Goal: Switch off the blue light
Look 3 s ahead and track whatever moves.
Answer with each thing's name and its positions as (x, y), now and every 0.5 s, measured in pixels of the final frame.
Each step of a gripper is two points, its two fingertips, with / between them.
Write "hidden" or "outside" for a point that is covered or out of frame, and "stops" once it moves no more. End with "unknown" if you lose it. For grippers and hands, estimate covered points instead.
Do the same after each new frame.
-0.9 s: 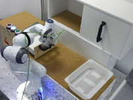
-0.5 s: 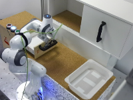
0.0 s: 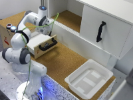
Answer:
gripper: (46, 31)/(39, 28) (33, 21)/(25, 21) (25, 18)/(17, 17) (19, 19)/(15, 19) (15, 20)/(15, 20) (14, 22)/(14, 22) (15, 24)/(15, 24)

